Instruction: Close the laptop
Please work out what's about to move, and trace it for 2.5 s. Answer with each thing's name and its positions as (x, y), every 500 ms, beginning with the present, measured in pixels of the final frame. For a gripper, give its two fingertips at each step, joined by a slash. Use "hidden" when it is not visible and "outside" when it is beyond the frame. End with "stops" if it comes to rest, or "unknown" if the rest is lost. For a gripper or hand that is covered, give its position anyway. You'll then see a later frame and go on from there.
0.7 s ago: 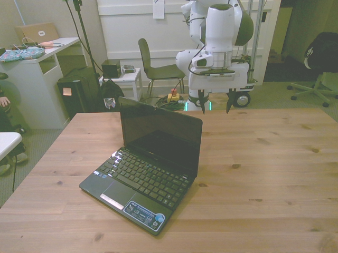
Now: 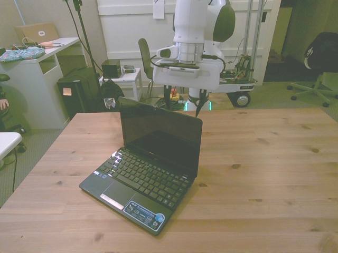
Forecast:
black laptop: (147, 165) (147, 165) (147, 165) (146, 166) (142, 172) (139, 184)
gripper: (174, 111)/(198, 114) (162, 111)/(186, 118) (155, 110)/(176, 116) (148, 108)/(158, 112) (124, 121)/(124, 122) (103, 144)/(103, 144)

